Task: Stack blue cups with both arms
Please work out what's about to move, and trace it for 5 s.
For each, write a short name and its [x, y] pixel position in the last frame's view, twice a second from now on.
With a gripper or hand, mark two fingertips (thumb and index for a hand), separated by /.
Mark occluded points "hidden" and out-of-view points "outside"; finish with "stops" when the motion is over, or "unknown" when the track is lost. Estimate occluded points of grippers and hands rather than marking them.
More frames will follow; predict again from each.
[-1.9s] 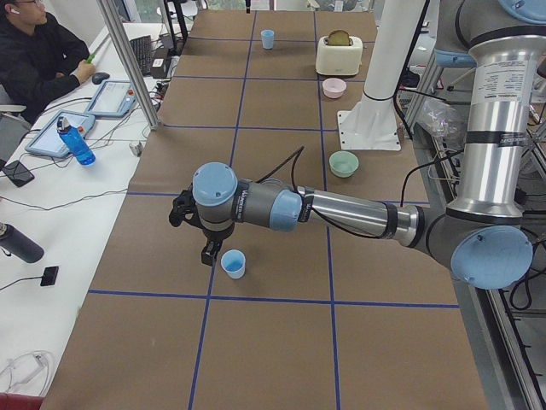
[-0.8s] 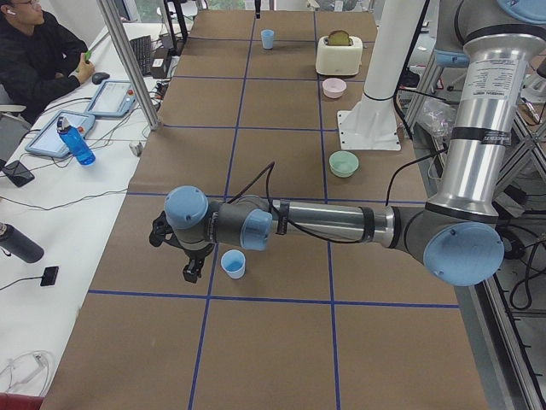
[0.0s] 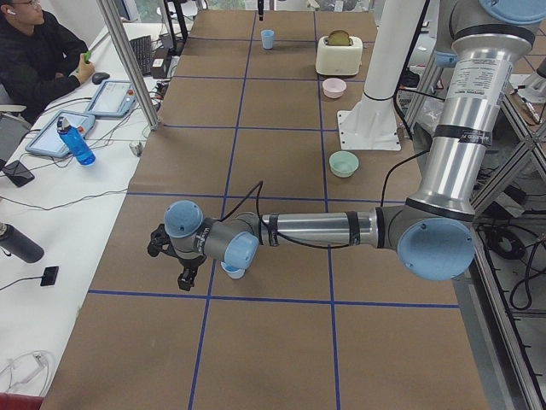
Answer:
light blue cup: [233, 264] [233, 264] [233, 264] [233, 264] [233, 264] [234, 264] [233, 257] [235, 226] [237, 194] [239, 164] [245, 152]
human hand on the left: [83, 56]/[92, 63] [83, 56]/[92, 63] [83, 56]/[92, 63] [83, 56]/[92, 63] [84, 56]/[92, 63] [83, 57]/[92, 63] [79, 56]/[90, 61] [66, 43]/[74, 45] [52, 29]/[58, 28] [40, 17]/[44, 13] [40, 17]/[45, 13]
robot's left gripper: [192, 284]/[203, 257] [201, 282]/[211, 256] [210, 282]/[219, 256] [216, 284]/[225, 258] [220, 285]/[229, 260] [222, 283]/[230, 262] [226, 273]/[226, 271] [223, 256]/[224, 256] [222, 208]/[223, 207] [234, 169]/[234, 169] [244, 152]/[244, 151]
robot's right gripper: [261, 20]/[262, 13] [264, 20]/[264, 12] [265, 20]/[265, 12] [265, 20]/[265, 12] [264, 20]/[265, 12] [264, 20]/[264, 12] [264, 20]/[264, 12] [265, 21]/[265, 14] [265, 27]/[265, 20] [264, 31]/[264, 24] [266, 32]/[266, 24]

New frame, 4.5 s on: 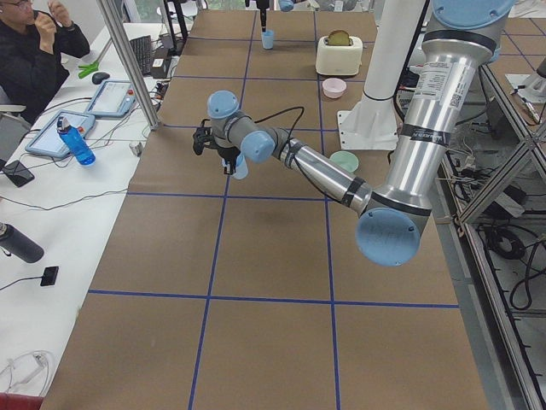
light blue cup: [238, 166] [244, 153] [250, 141] [256, 129] [264, 125] [268, 123] [271, 120] [273, 119] [275, 120] stops
light blue cup: [268, 39] [268, 39] [268, 39] [268, 39] [267, 39] [263, 36] [257, 32] [251, 28] [247, 25] [243, 21] [241, 20]
human hand on the right: [53, 11]/[50, 3] [56, 11]/[54, 3] [59, 11]/[57, 3] [62, 10]/[60, 3] [59, 10]/[57, 2] [59, 10]/[56, 2] [62, 10]/[59, 2] stops
robot's left gripper: [233, 172]/[233, 171] [243, 153]/[243, 153] [250, 142]/[250, 141] [255, 136]/[255, 135] [262, 132]/[262, 131] [269, 128]/[269, 127] [271, 125]/[271, 125] [273, 124]/[273, 123] [274, 124]/[274, 124] [274, 125]/[274, 125] [275, 127]/[274, 119]
robot's right gripper: [264, 31]/[264, 24] [266, 32]/[266, 24] [268, 32]/[268, 25] [269, 32]/[269, 26] [268, 33]/[268, 31] [265, 32]/[265, 32] [258, 27]/[258, 27] [248, 19]/[248, 18] [243, 13]/[243, 13] stops

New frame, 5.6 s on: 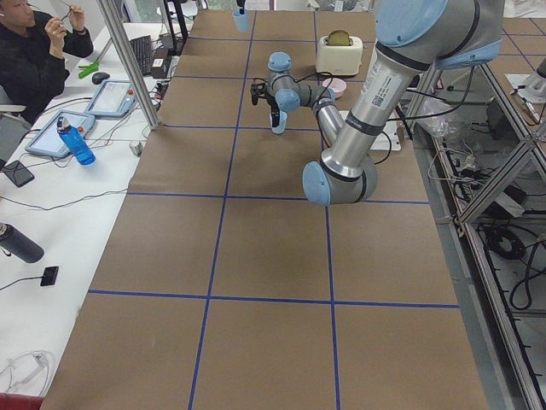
light blue cup: [241, 20] [246, 34] [250, 47] [256, 62] [262, 77] [266, 91] [268, 98] [270, 103] [272, 104] [274, 106] [277, 106]
human hand on the left: [55, 23]/[62, 20] [44, 21]/[51, 16] [33, 18]/[40, 12] [25, 16]/[31, 9] [26, 17]/[32, 10] [37, 20]/[43, 14] [68, 47]/[76, 43] [90, 67]/[99, 64] [93, 70]/[104, 67] [96, 74]/[108, 70] [97, 74]/[109, 71]
human hand on the right: [71, 14]/[70, 6] [61, 12]/[58, 4] [51, 10]/[47, 3] [45, 9]/[40, 2] [45, 11]/[41, 4] [48, 16]/[44, 10] [71, 43]/[75, 39] [83, 63]/[92, 61] [73, 69]/[80, 66] [62, 74]/[68, 72] [60, 75]/[66, 73]
robot's left gripper: [273, 128]/[273, 111] [258, 141]/[260, 124] [240, 162]/[245, 143] [231, 182]/[238, 162] [229, 193]/[236, 172] [231, 198]/[239, 176] [230, 198]/[238, 176] [230, 201]/[237, 178] [227, 221]/[235, 196] [217, 240]/[228, 213] [213, 245]/[224, 217]
robot's right gripper: [242, 14]/[242, 14] [245, 23]/[245, 23] [249, 36]/[249, 36] [257, 54]/[257, 54] [266, 70]/[266, 70] [268, 83]/[268, 83] [269, 93]/[269, 93] [272, 96]/[273, 96] [273, 96]/[273, 96] [275, 97]/[275, 97] [278, 98]/[278, 97]

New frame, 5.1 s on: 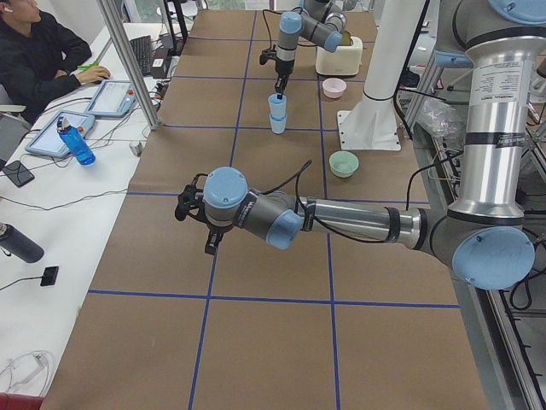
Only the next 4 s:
light blue cup: [277, 106] [278, 107] [278, 107] [278, 109] [278, 113] [278, 117] stops
robot's right gripper: [279, 98]/[279, 97] [279, 98]/[280, 98] [280, 100]/[280, 99] [278, 101]/[280, 98] [268, 93]/[274, 85] [251, 67]/[256, 59] [242, 36]/[244, 27] [246, 10]/[246, 2] [250, 5]/outside

